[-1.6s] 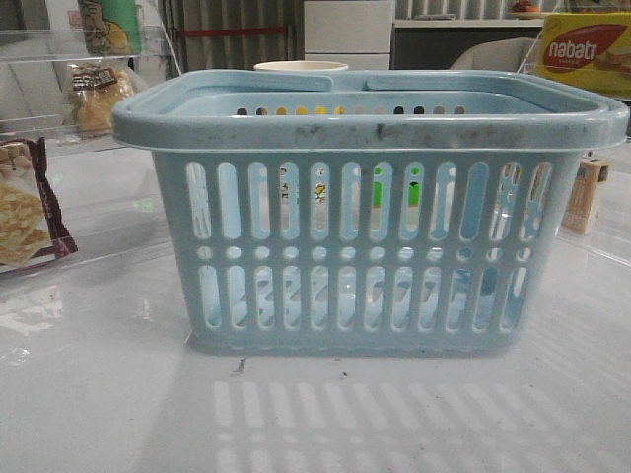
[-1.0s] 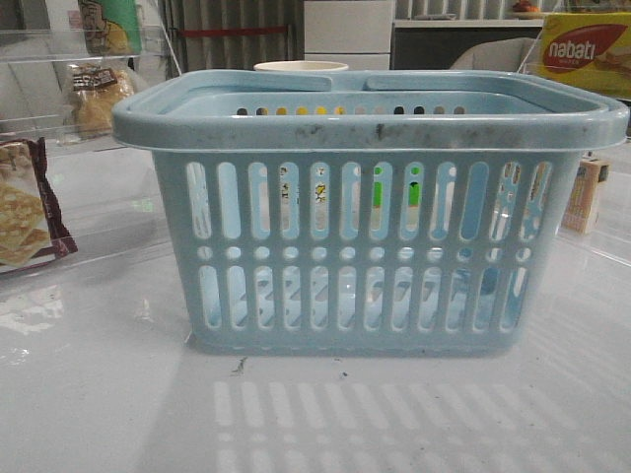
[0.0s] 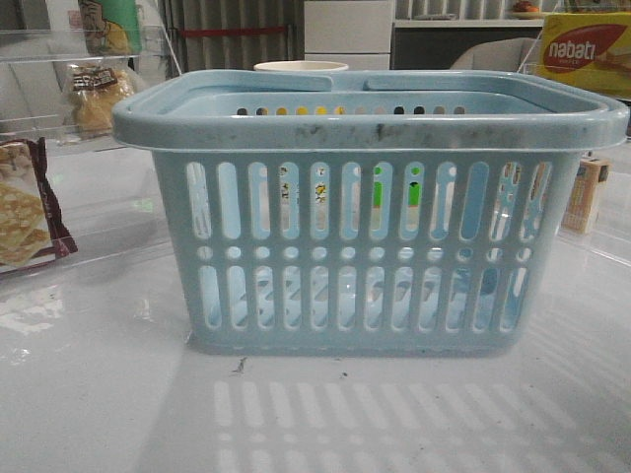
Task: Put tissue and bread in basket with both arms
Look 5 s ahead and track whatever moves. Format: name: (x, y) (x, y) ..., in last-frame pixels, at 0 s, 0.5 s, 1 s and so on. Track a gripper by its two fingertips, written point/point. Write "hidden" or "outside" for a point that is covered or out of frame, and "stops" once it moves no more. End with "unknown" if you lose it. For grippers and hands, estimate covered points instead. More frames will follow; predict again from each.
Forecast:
black tissue pack: hidden hidden hidden hidden hidden hidden hidden (370, 87) (386, 241) (410, 294) (410, 294)
robot's right gripper: outside outside outside outside outside outside outside (416, 79)/(447, 79) (453, 15)/(507, 19) outside outside

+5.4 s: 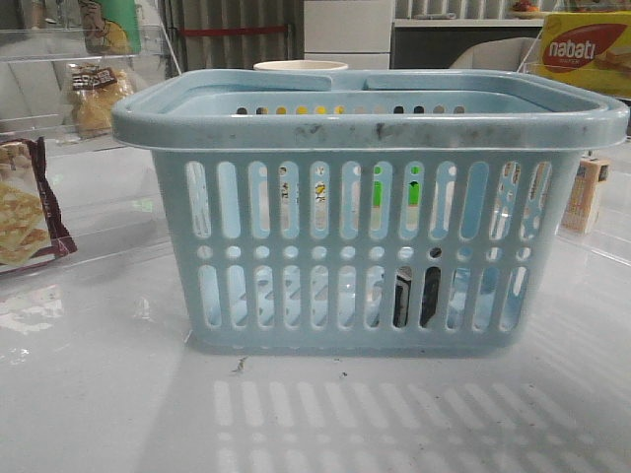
black tissue pack: (410, 294) (410, 294) (410, 294) (410, 294) (410, 294) (410, 294) (410, 294) (412, 294) (439, 297) (445, 298) (445, 298)
bread in clear wrapper: (101, 99) (101, 99) (101, 99) (100, 97) (96, 90) hidden hidden (312, 216) (340, 254) (345, 261) (345, 261)
robot's left gripper: outside outside/(59, 36) (58, 73)/(111, 74) (85, 101)/(121, 102) (89, 68)/(101, 68) outside outside (289, 68)/(334, 73) outside outside outside

